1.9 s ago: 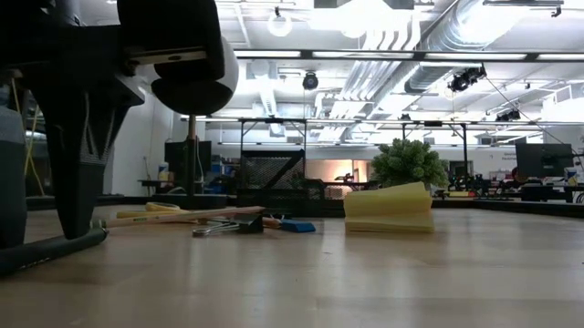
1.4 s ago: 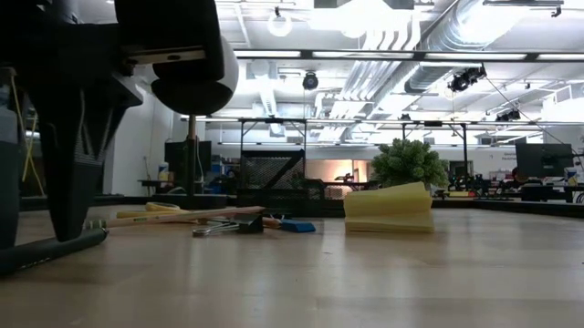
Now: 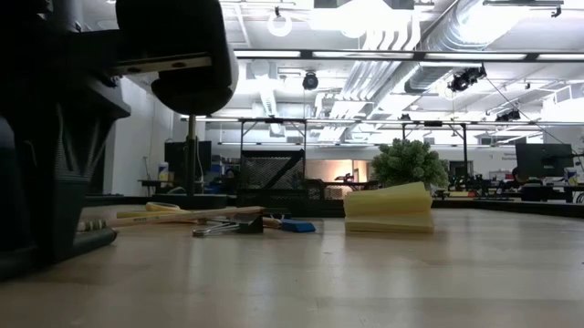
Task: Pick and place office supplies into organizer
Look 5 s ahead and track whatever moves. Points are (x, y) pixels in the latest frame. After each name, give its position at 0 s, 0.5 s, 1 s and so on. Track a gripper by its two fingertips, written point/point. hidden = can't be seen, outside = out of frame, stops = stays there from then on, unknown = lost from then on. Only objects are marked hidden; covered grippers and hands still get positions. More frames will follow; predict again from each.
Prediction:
black marker: (55, 251) (69, 207) (84, 163) (99, 119) (216, 120) (261, 113) (288, 104) (314, 95) (308, 108) (294, 126) (280, 144)
robot's left gripper: (16, 215)/(10, 216) (66, 205)/(62, 206) (89, 137)/(86, 137) (111, 94)/(110, 94) (218, 108)/(218, 108) (301, 46)/(301, 46) (327, 36)/(327, 35) (319, 74)/(319, 74) (304, 112)/(304, 112) (289, 116)/(289, 116) (279, 131)/(279, 131)

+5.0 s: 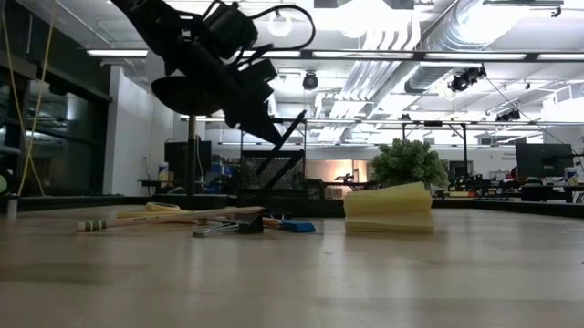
black marker: (280, 144) (278, 156) (276, 167) (276, 172) stops
robot's left gripper: (279, 131)/(279, 131) (269, 144)/(270, 144) (270, 141)/(273, 140) (259, 83)/(259, 81) (198, 54)/(198, 54) (169, 81)/(169, 81) (169, 64)/(168, 63) (161, 104)/(161, 104) (206, 126)/(207, 124) (221, 155)/(229, 151) (216, 172)/(223, 171)
robot's right gripper: outside outside outside outside outside (361, 107)/(361, 106) (389, 124)/(389, 124) (392, 122)/(392, 122) (374, 124)/(374, 124) stops

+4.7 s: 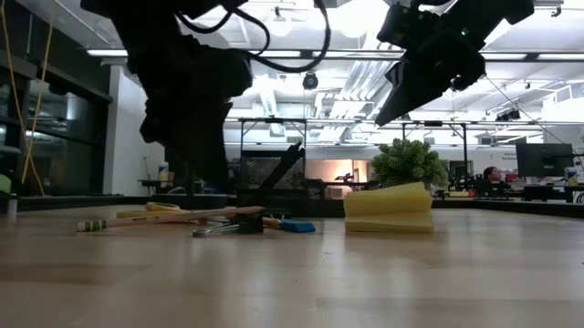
wooden pencil: (171, 218) (170, 218) (167, 220) (167, 220) (167, 220) (165, 213) (168, 183) (187, 136) (224, 105) (263, 101) (303, 97)
orange pencil: (242, 220) (243, 220) (248, 220) (248, 220) (248, 220) (255, 222) (260, 222) stops
robot's left gripper: (214, 165)/(221, 163) (216, 181)/(223, 181) (217, 191)/(223, 191) (221, 192)/(227, 192) (221, 200)/(228, 201) (222, 204)/(225, 205) (214, 191)/(215, 191) (244, 122)/(244, 122) (281, 78)/(281, 78) (312, 82)/(312, 82) (334, 69)/(334, 69)
robot's right gripper: (373, 124)/(373, 124) (374, 124)/(374, 124) (374, 124)/(374, 124) (374, 124)/(374, 124) (374, 124)/(374, 124) (374, 124)/(374, 124) (374, 124)/(374, 124) (384, 132)/(383, 132) (394, 131)/(393, 131) (402, 125)/(401, 125) (400, 123)/(400, 123)

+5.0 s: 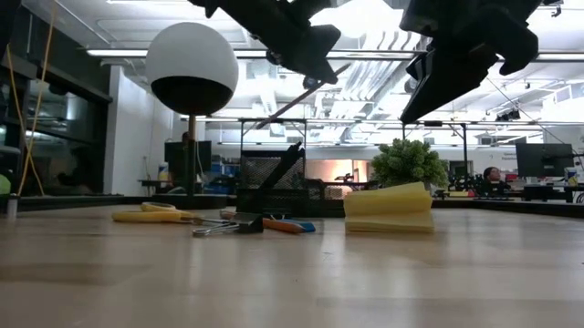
wooden pencil: (303, 97) (314, 97) (307, 119) (301, 132) (287, 163) stops
robot's left gripper: (334, 69)/(334, 69) (342, 69)/(342, 69) (333, 93)/(334, 93) (324, 103)/(324, 103) (319, 110)/(323, 109) (323, 101)/(327, 100) (311, 81)/(314, 76) (252, 120)/(242, 124) (232, 128)/(219, 130) (240, 115)/(225, 116) (235, 123)/(221, 127)
robot's right gripper: (400, 123)/(400, 123) (400, 122)/(399, 122) (399, 121)/(398, 121) (397, 120)/(397, 120) (396, 119)/(396, 120) (397, 120)/(396, 120) (398, 121)/(397, 121) (394, 117)/(394, 117) (394, 117)/(393, 117) (390, 111)/(390, 112) (340, 107)/(341, 108)

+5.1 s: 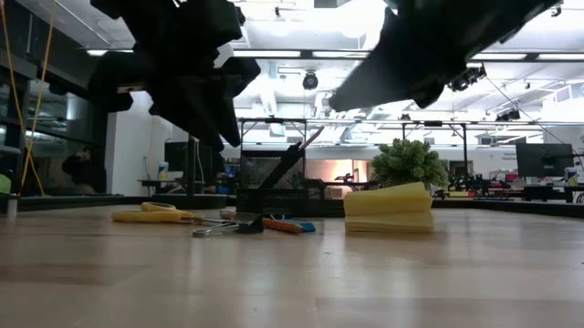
robot's left gripper: (232, 125)/(218, 128) (178, 139)/(161, 141) (115, 73)/(114, 73) (158, 108)/(157, 108) (152, 112)/(151, 113) (150, 112)/(149, 113) (146, 112)/(145, 112) stops
robot's right gripper: (327, 104)/(327, 105) (289, 137)/(291, 137) (293, 151)/(294, 151) (291, 157)/(293, 157) (297, 156)/(297, 156) (339, 155)/(339, 155) (342, 178)/(343, 178) (314, 200)/(314, 200) (301, 214)/(304, 214) (277, 228)/(301, 225) (277, 229)/(296, 226)

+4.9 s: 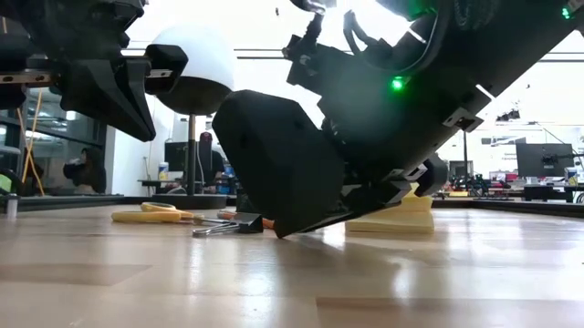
orange pencil: (255, 221) (255, 221) (255, 221) (252, 221) (236, 220) stops
robot's left gripper: (145, 112)/(144, 112) (144, 112)/(144, 112) (144, 112)/(143, 112) (143, 112)/(142, 112) (143, 113)/(142, 113) (131, 125)/(130, 125) (121, 134)/(120, 134) (110, 143)/(109, 143) (79, 184)/(78, 184) (47, 141)/(45, 141) (37, 105)/(35, 105)
robot's right gripper: (276, 229)/(297, 225) (288, 231)/(307, 227) (282, 229)/(301, 225) (273, 228)/(291, 224) (278, 231)/(279, 231) (280, 222)/(280, 222) (273, 169)/(274, 169) (272, 192)/(272, 192) (222, 149)/(222, 149) (205, 154)/(206, 154) (222, 158)/(231, 162)

